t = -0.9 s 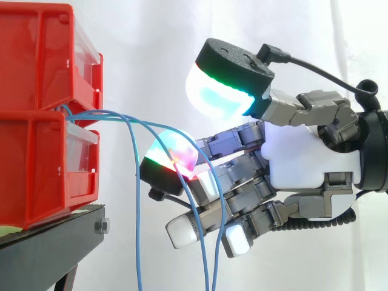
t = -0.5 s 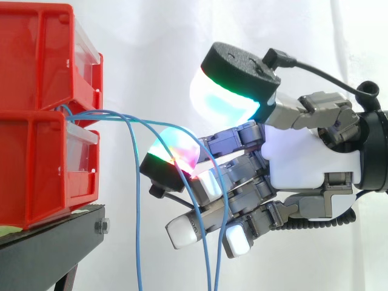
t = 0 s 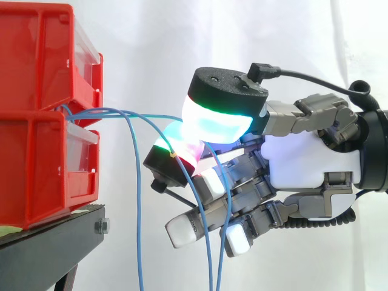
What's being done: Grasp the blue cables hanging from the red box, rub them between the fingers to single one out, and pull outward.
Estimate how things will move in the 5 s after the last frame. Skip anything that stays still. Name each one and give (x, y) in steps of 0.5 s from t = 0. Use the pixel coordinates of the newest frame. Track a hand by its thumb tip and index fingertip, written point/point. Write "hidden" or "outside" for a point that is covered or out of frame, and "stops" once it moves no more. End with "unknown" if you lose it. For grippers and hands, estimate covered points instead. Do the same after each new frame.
blue cable: (203, 141) (210, 147) (212, 138) (212, 132) (212, 132) (212, 132) (212, 132) (211, 133) (209, 132) stops
blue cable with yellow tie: (180, 164) (187, 163) (156, 172) (144, 173) stops
blue cable: (138, 169) (143, 169) (124, 167) (132, 172) (130, 171) stops
five-fingered robot hand: (199, 129)/(189, 129) (195, 126)/(189, 130) (188, 114)/(186, 128) (190, 90)/(192, 126) (190, 92)/(191, 126) (190, 99)/(191, 126) (189, 109)/(191, 126) (188, 112)/(190, 126) (188, 107)/(189, 125) (191, 90)/(187, 124) (194, 99)/(187, 124)

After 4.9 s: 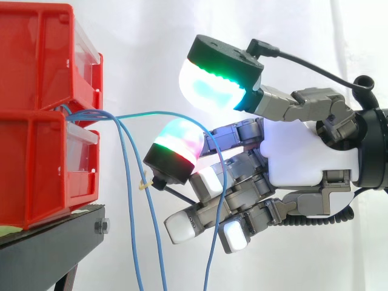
blue cable: (207, 131) (207, 132) (207, 134) (207, 151) (209, 173) (215, 171) (221, 169) (225, 168) stops
blue cable with yellow tie: (142, 175) (142, 175) (142, 175) (136, 176) (128, 179) (129, 180) stops
five-fingered robot hand: (195, 97)/(187, 124) (193, 106)/(188, 125) (192, 114)/(188, 126) (207, 142)/(204, 151) (231, 174)/(227, 184) (242, 174)/(237, 183) (253, 173)/(247, 182) (259, 173)/(253, 182) stops

